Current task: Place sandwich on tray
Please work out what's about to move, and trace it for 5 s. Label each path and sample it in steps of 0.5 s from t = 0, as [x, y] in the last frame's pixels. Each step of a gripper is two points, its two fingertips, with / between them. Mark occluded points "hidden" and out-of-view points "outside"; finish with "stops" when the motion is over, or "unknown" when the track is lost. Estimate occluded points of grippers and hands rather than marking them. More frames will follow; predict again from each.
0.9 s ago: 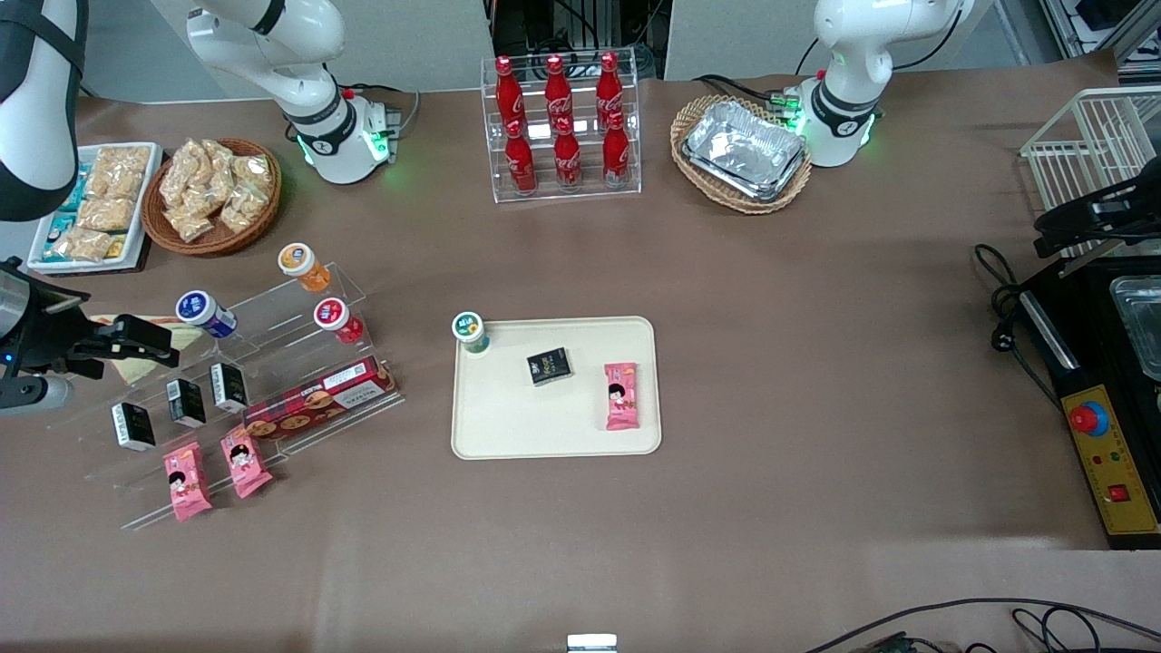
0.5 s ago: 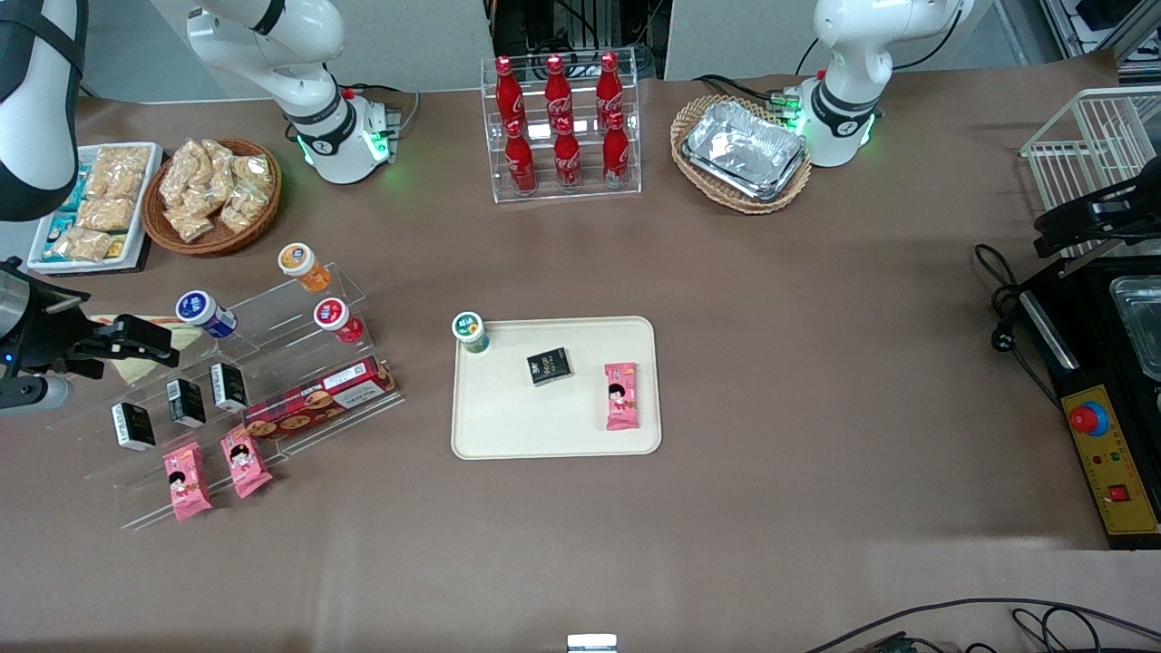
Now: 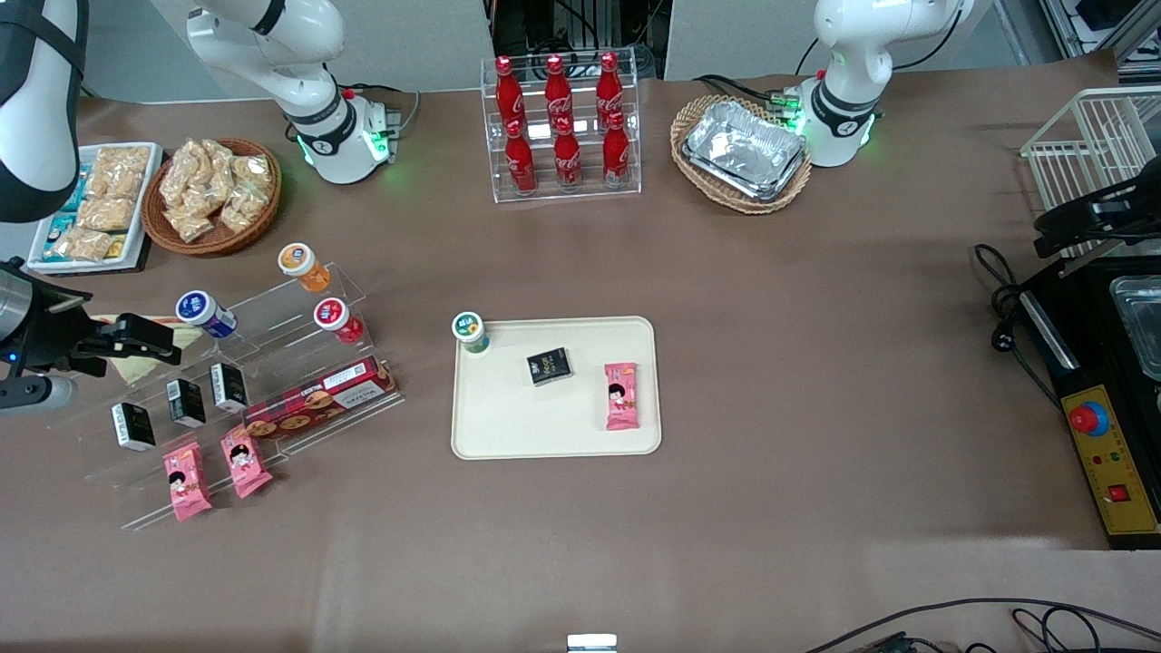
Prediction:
gripper: [110, 368]/[178, 358] [63, 362]/[130, 359] [11, 343]/[77, 349] outside/[39, 337] outside [17, 294]/[39, 338] [74, 296]/[93, 339] [101, 303]/[118, 345] [109, 310]/[126, 352] [128, 330]/[140, 369] [128, 345]/[135, 367]

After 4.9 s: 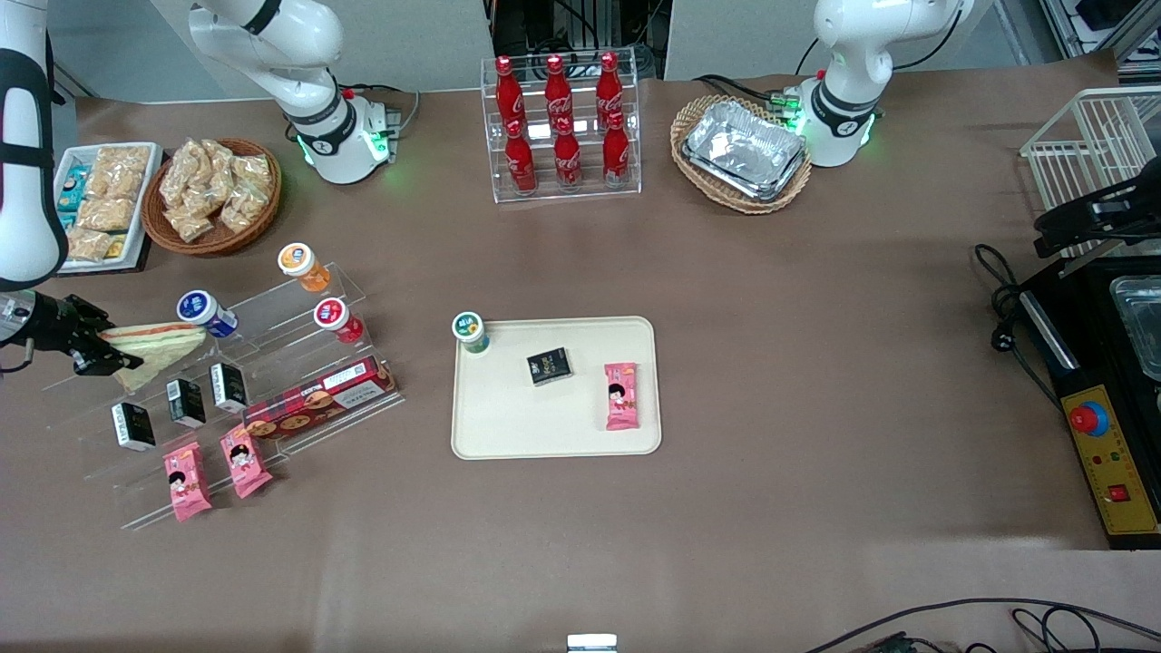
triangular wrapped sandwich: [147, 350] [114, 370] [114, 397] [208, 397] [302, 396] [401, 394] [475, 396] [502, 409] [509, 423] stops
gripper: [131, 343]/[138, 365] [94, 362]/[101, 384] [86, 389]/[103, 406] [157, 385]/[184, 395] [292, 390]/[326, 383] [378, 382]/[408, 365] [466, 393]/[487, 371] [505, 417]/[517, 392] [511, 431]/[519, 402] [488, 452]/[519, 409] [363, 443]/[413, 401]

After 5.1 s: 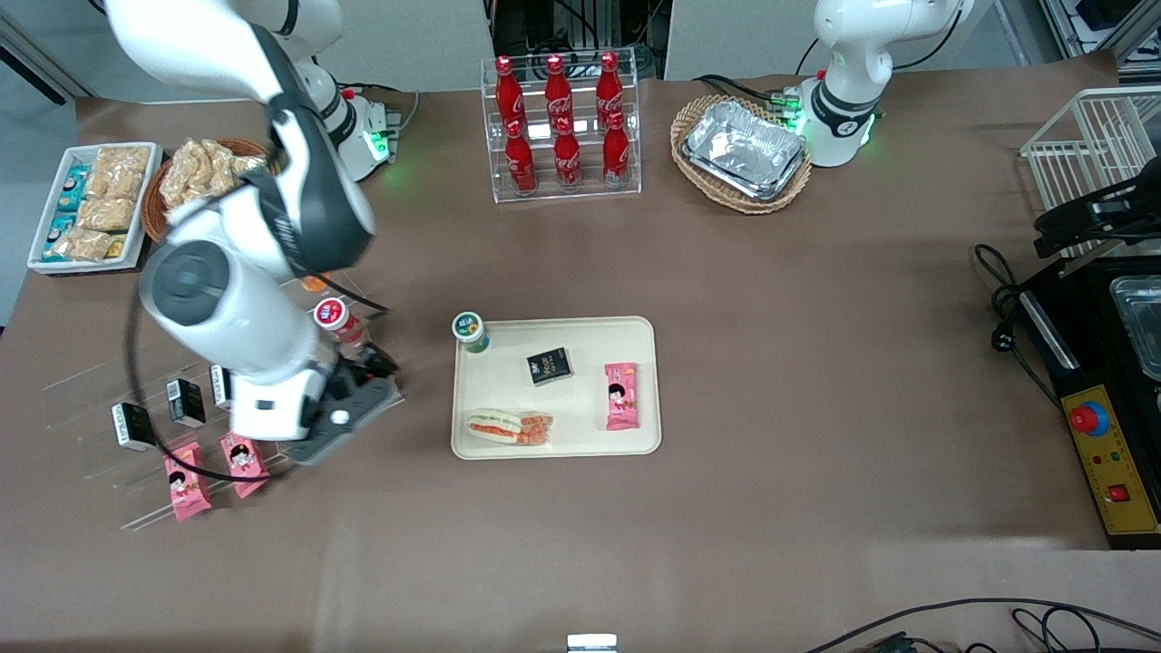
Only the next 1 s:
gripper: [331, 432]/[384, 390] [199, 405]/[266, 370] [116, 381]/[188, 354]

